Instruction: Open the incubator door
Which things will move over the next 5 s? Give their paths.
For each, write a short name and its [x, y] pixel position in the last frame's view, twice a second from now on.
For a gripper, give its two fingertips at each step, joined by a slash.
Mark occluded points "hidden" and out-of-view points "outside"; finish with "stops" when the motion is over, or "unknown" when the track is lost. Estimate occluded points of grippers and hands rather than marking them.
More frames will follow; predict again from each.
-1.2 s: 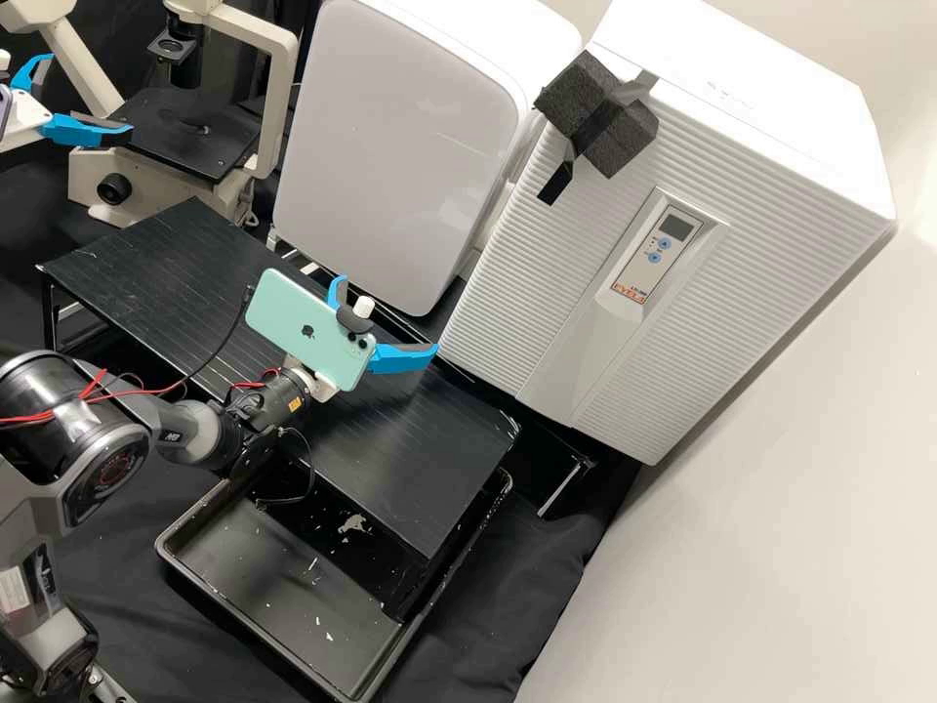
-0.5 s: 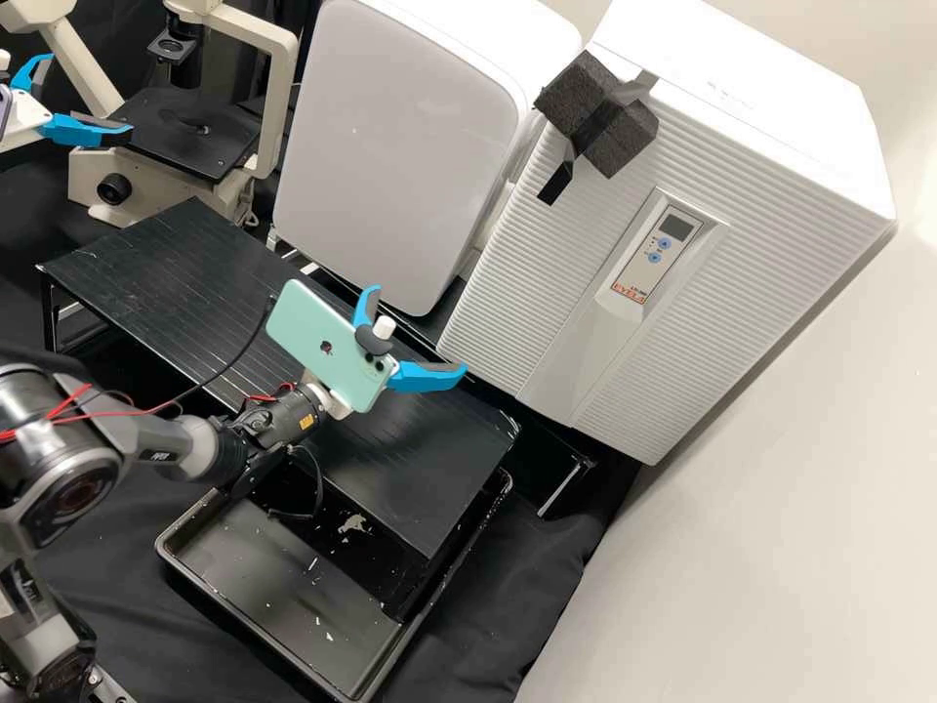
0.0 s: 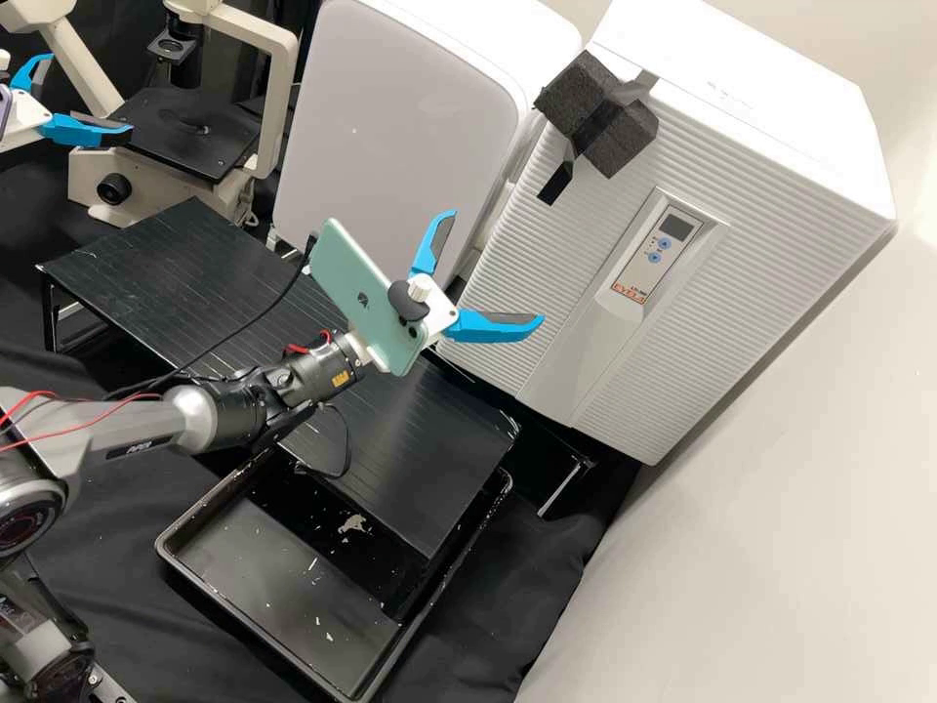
right gripper: [454, 212]/[542, 316] [477, 204]/[542, 309] [499, 196]/[543, 302] [501, 200]/[544, 298] [503, 202]/[546, 295] [506, 200]/[550, 295] [507, 198]/[552, 295] [506, 199]/[551, 295] [504, 196]/[549, 293] [503, 199]/[548, 293] [502, 208]/[550, 294]

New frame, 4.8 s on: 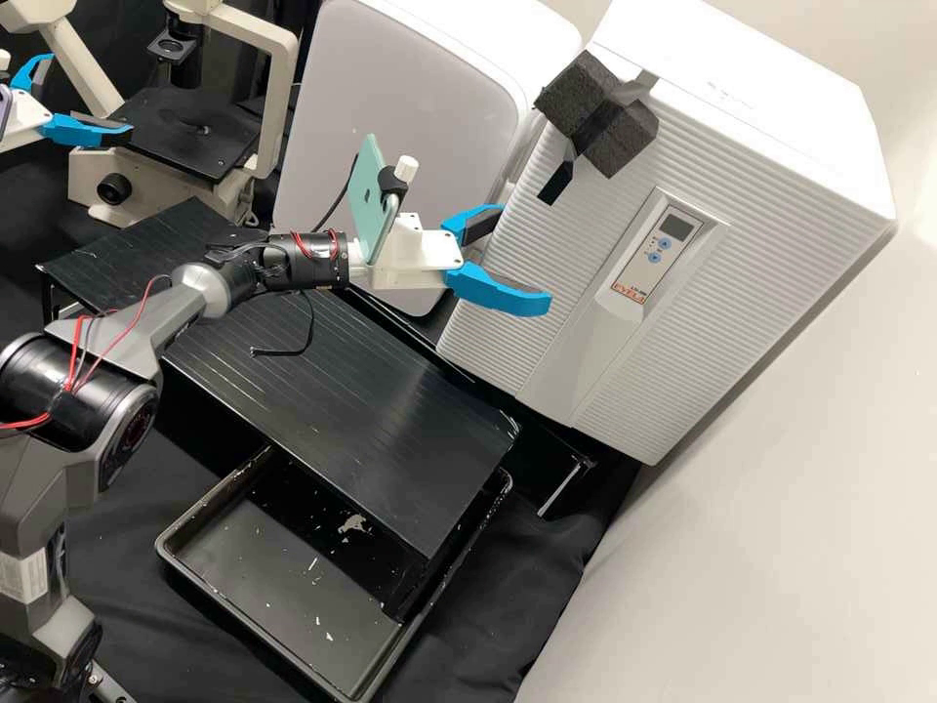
white ribbed incubator door: [644, 272] [644, 272] [644, 272] [644, 272] [644, 272] [644, 272] [644, 272] [645, 278] [653, 300] [671, 343] [685, 378]
right gripper: [502, 208]/[549, 294] [502, 208]/[552, 294] [503, 207]/[553, 283] [504, 206]/[551, 269] [504, 205]/[547, 255] [504, 205]/[539, 243] [504, 205]/[536, 239] [502, 218]/[532, 255] [489, 214]/[523, 260] [460, 179]/[504, 240] [436, 151]/[489, 224]

